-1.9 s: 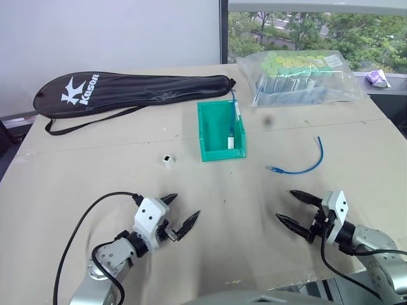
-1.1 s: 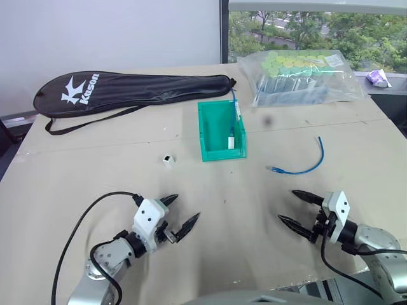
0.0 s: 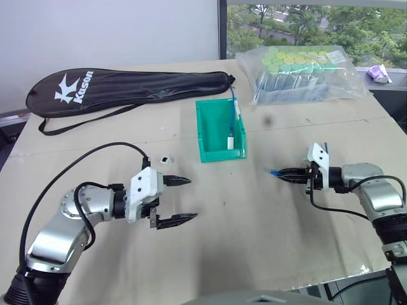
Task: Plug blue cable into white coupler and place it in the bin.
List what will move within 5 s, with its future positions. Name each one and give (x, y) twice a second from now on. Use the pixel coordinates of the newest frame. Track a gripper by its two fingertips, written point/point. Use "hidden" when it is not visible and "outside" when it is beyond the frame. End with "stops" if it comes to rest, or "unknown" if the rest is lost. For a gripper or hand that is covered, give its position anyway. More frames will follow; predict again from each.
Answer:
blue network cable: (308, 172) (288, 173) (268, 175) (264, 173) (262, 171) (256, 163) (271, 157) (278, 151) (281, 150) (284, 149) (297, 140)
left gripper: (191, 181)/(198, 214) (195, 178)/(202, 210) (198, 175)/(205, 205) (226, 171)/(230, 198) (226, 168)/(230, 189) (228, 175)/(229, 178) (245, 177)/(246, 179) (251, 176)/(252, 179) (253, 177)/(254, 180) (254, 177)/(255, 180) (207, 165)/(220, 174)
right gripper: (278, 172)/(277, 176) (264, 168)/(261, 184) (250, 164)/(246, 192) (278, 181)/(266, 208) (292, 180)/(277, 205) (288, 175)/(274, 200) (272, 165)/(264, 183) (263, 160)/(258, 173) (258, 163)/(254, 172) (253, 166)/(251, 170) (260, 156)/(257, 161)

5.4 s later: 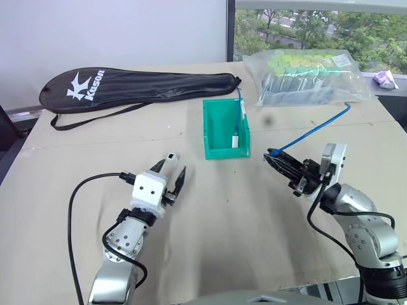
blue network cable: (309, 133) (300, 125) (290, 115) (282, 120) (272, 144) (261, 139) (256, 136) (255, 135) (254, 133) (251, 133) (249, 135)
white coupler: (172, 159) (186, 157) (204, 153) (221, 159) (235, 176) (234, 176) hidden hidden hidden hidden hidden
green plastic bin: (226, 129) (228, 130) (231, 130) (233, 131) (236, 131) (237, 132) (237, 133) (237, 133) (237, 133) (236, 133) (233, 134)
left gripper: (165, 159)/(186, 166) (175, 155)/(191, 161) (199, 150)/(209, 156) (221, 156)/(227, 162) (237, 172)/(242, 178) (236, 172)/(241, 178) (236, 172)/(241, 178) (236, 172)/(241, 178) (237, 172)/(241, 178) (235, 172)/(239, 178) (232, 172)/(237, 177)
right gripper: (267, 149)/(263, 155) (255, 145)/(251, 151) (243, 138)/(239, 144) (239, 145)/(235, 151) (244, 169)/(241, 175) (237, 166)/(233, 171) (234, 165)/(231, 170) (235, 164)/(232, 169) (235, 164)/(232, 169) (234, 164)/(231, 169) (231, 164)/(228, 169)

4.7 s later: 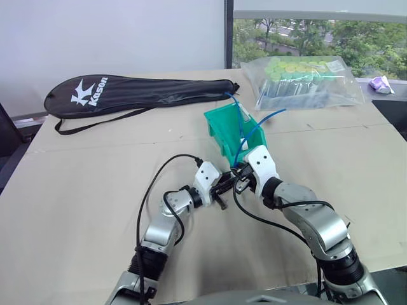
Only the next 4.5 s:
blue network cable: (250, 133) (248, 136) (245, 135) (244, 135) (245, 138) (244, 137) (245, 136) (249, 138) (268, 88) (258, 90)
white coupler: hidden hidden hidden hidden hidden hidden hidden (233, 182) (244, 142) (245, 133)
blue cable with white label and coupler: (240, 121) (237, 122) (237, 122) (237, 122) (237, 122) (236, 125) (237, 123) (237, 119) (240, 115) (238, 113)
left gripper: (234, 172)/(238, 177) (231, 172)/(235, 177) (230, 173)/(235, 179) (230, 173)/(235, 179) (230, 174)/(235, 180) (230, 174)/(235, 180) (217, 173)/(228, 186) (204, 172)/(221, 192) (193, 154)/(211, 177) (189, 135)/(210, 158)
right gripper: (233, 164)/(230, 169) (230, 164)/(227, 168) (229, 164)/(226, 169) (229, 163)/(226, 168) (229, 164)/(225, 169) (228, 165)/(225, 170) (230, 166)/(226, 171) (233, 168)/(229, 173) (245, 125)/(240, 132) (244, 112)/(236, 122)

